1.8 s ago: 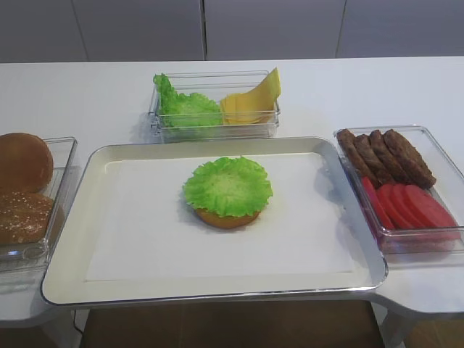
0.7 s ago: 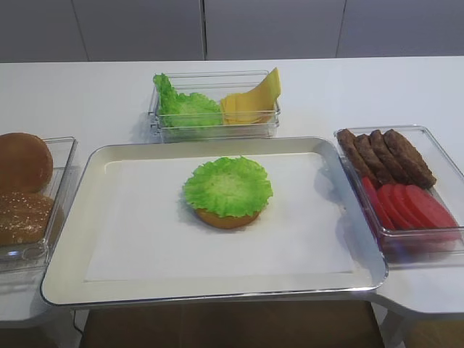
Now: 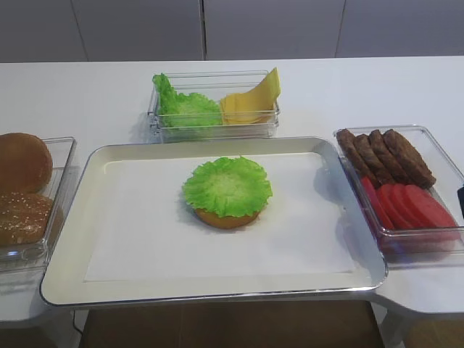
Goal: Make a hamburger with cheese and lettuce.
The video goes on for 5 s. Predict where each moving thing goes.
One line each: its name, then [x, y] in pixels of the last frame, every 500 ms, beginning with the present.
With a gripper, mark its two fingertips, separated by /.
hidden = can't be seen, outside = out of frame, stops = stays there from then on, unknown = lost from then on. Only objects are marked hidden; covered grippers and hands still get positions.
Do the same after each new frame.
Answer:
robot's right gripper: outside [430, 145]/[463, 144] [433, 131]/outside [384, 168]/[423, 165] [356, 174]/[394, 176] [351, 188]/[387, 190] [348, 196]/[383, 197] [348, 200]/[382, 200] [348, 200]/[382, 199] [356, 200]/[374, 199] [367, 198]/[374, 197]

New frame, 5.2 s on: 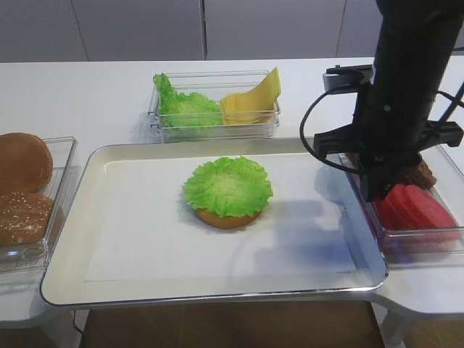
red tomato slice: [380, 204] [378, 197] [369, 167] [327, 128] [284, 132] [269, 153] [262, 154] [256, 151] [250, 159] [247, 156] [246, 153]
white paper sheet: [218, 218] [218, 218] [218, 218] [218, 218] [218, 218] [218, 218] [218, 218] [218, 219] [213, 224] stops
robot's right gripper: [367, 197]/[374, 197] [372, 189]/[378, 188] [371, 156]/[377, 155] [323, 104]/[330, 104] [271, 116]/[277, 115] [264, 145]/[270, 144] [249, 130]/[255, 129] [250, 142]/[256, 140] [241, 150]/[246, 148] [239, 146]/[244, 144] [236, 144]/[241, 143]

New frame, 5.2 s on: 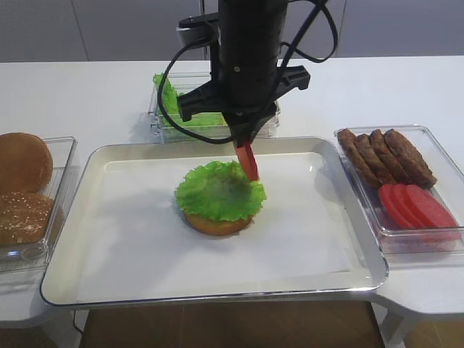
red tomato slice: [245, 152] [243, 153] [241, 155] [239, 156] [240, 155] [239, 156] [236, 159] [229, 167] [216, 180] [210, 189] [210, 189]
robot's right gripper: [237, 144]/[242, 142] [235, 145]/[240, 143] [234, 145]/[240, 144] [233, 147]/[238, 145] [233, 147]/[238, 144] [232, 147]/[237, 145] [229, 149]/[237, 146] [219, 154]/[231, 150] [204, 161]/[231, 151] [203, 144]/[232, 136] [256, 92]/[287, 85]

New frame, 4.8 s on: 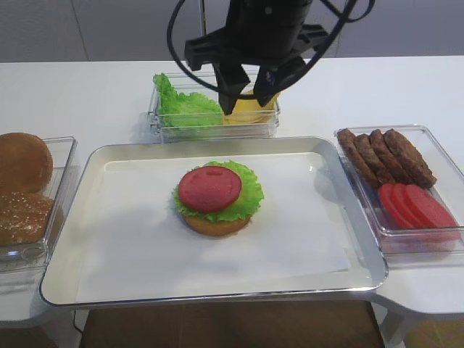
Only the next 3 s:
robot's right gripper: [222, 112]/[252, 105] [316, 100]/[348, 93] [399, 111]/[437, 106] outside outside stops

